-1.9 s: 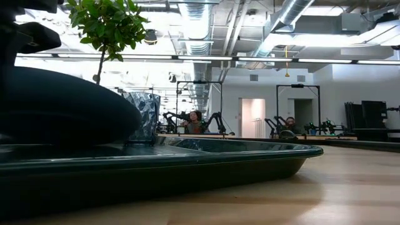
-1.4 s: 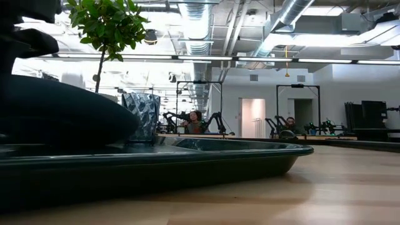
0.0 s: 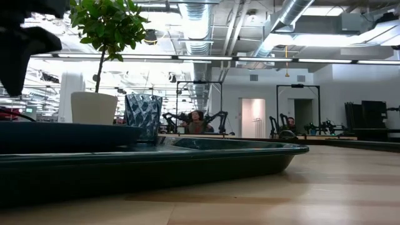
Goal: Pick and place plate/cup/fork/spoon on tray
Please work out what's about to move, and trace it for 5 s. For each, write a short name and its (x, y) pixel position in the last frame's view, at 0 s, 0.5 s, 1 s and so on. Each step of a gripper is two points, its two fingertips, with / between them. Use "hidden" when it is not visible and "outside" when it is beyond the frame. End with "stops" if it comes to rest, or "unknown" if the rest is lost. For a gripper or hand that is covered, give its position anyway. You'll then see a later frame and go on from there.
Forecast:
fork with pink handle: hidden hidden hidden hidden hidden hidden hidden hidden (265, 103) (273, 144) (273, 144)
robot's left gripper: (14, 95)/outside (48, 22)/(29, 5) (66, 26)/(53, 12) (71, 11)/outside (64, 13)/outside (68, 13)/outside (68, 14)/outside (80, 15)/outside (122, 30)/(127, 17) (153, 24)/(160, 9) (152, 27)/(158, 12)
robot's right gripper: outside outside (257, 47)/(265, 59) (232, 96)/(238, 99) (249, 125)/(247, 126) (243, 128)/(236, 126) (252, 154)/(245, 151) (249, 149)/(248, 148) (254, 101)/(254, 100) (263, 74)/(263, 74) (273, 117)/(274, 112)

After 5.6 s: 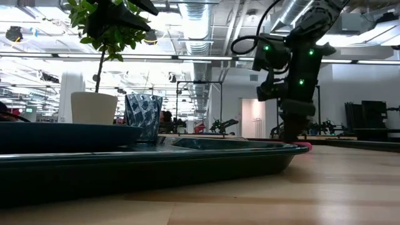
fork with pink handle: (273, 144) (272, 138) (257, 87) (239, 47) (231, 41) (227, 41) (224, 42) (223, 42) (223, 42) (224, 43) (177, 52)
robot's left gripper: (150, 29)/(157, 16) (149, 31)/(154, 19) (154, 24)/(156, 16) outside (178, 19)/(179, 8) (181, 24)/(182, 10) (182, 24)/(183, 12) (182, 20)/(183, 14) (184, 12)/(184, 11) (184, 11)/(184, 11) (165, 17)/(165, 17)
robot's right gripper: (284, 148)/(284, 145) (282, 155)/(282, 154) (257, 88)/(257, 89) (251, 49)/(251, 50) (239, 62)/(240, 64) (233, 54)/(233, 56) (233, 54)/(233, 55) (233, 53)/(233, 56) (233, 53)/(233, 55) (232, 51)/(233, 55) (234, 37)/(235, 57)

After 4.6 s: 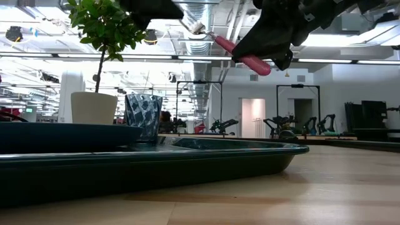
fork with pink handle: (224, 43) (165, 54) (80, 52) (12, 58) (25, 84) (46, 109) (50, 141) (51, 154) stops
robot's left gripper: (182, 16)/(182, 16) (153, 7)/(153, 7) outside (43, 37)/(43, 37) (92, 48)/(92, 48) (122, 59)/(116, 58) (151, 46)/(133, 43) outside outside outside outside
robot's right gripper: (232, 50)/(233, 56) (241, 23)/(239, 48) (290, 2)/(282, 34) (287, 7)/(280, 36) (288, 9)/(281, 37) (288, 10)/(282, 38) (281, 13)/(277, 39) (191, 57)/(199, 74) (128, 91)/(141, 107) (123, 102)/(137, 117) (120, 119)/(135, 132)

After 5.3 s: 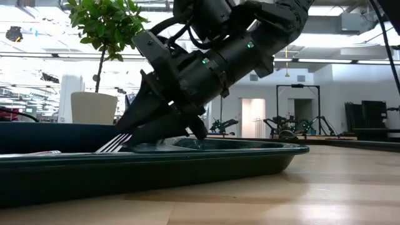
fork with pink handle: (51, 154) (53, 154) (47, 152) (44, 150) (71, 144) (77, 144) (77, 143) (78, 144) (79, 144) (77, 145) (69, 149)
robot's right gripper: (116, 123)/(131, 137) (117, 128)/(127, 137) (121, 133)/(122, 133) (127, 133)/(127, 133) (149, 118)/(149, 118) (156, 120)/(156, 121) (159, 117)/(160, 117) (160, 118)/(161, 119) (160, 119)/(162, 121) stops

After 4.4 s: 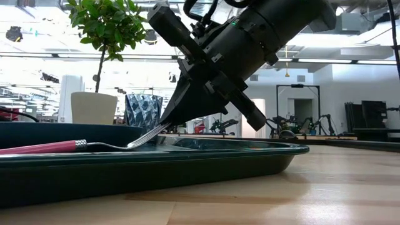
fork with pink handle: (79, 144) (71, 148) (65, 151) (64, 152) (62, 153) stops
robot's right gripper: (161, 118)/(163, 120) (164, 114)/(166, 116) (152, 125)/(154, 127) (150, 124)/(157, 130) (149, 121)/(158, 129) (166, 109)/(173, 112) (225, 95)/(232, 93) (231, 142)/(233, 140) (233, 153)/(234, 152) (245, 121)/(245, 121) (258, 75)/(258, 74)

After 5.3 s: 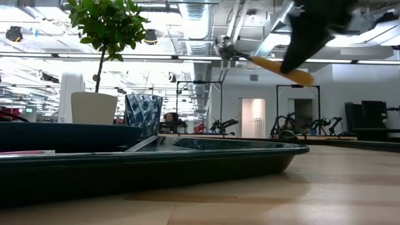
spoon with orange handle: (263, 63) (286, 54) (229, 56) (246, 66) (243, 69) (247, 73) (247, 76) (235, 72) (228, 69) stops
robot's left gripper: outside outside (192, 3)/outside (183, 57)/(186, 47) (180, 66)/(183, 57) (178, 68)/(182, 58) (179, 71)/(183, 62) (178, 74)/(182, 65) (178, 74)/(182, 65) (178, 74)/(182, 65) (179, 69)/(180, 68)
robot's right gripper: (278, 74)/(278, 73) (318, 61)/(319, 61) (259, 64)/(259, 64) (276, 70)/(276, 70) (272, 72)/(272, 72) (282, 76)/(282, 76) (275, 77)/(275, 77) (265, 75)/(265, 74) (258, 72)/(258, 72) (256, 70)/(256, 70) (255, 70)/(255, 70)

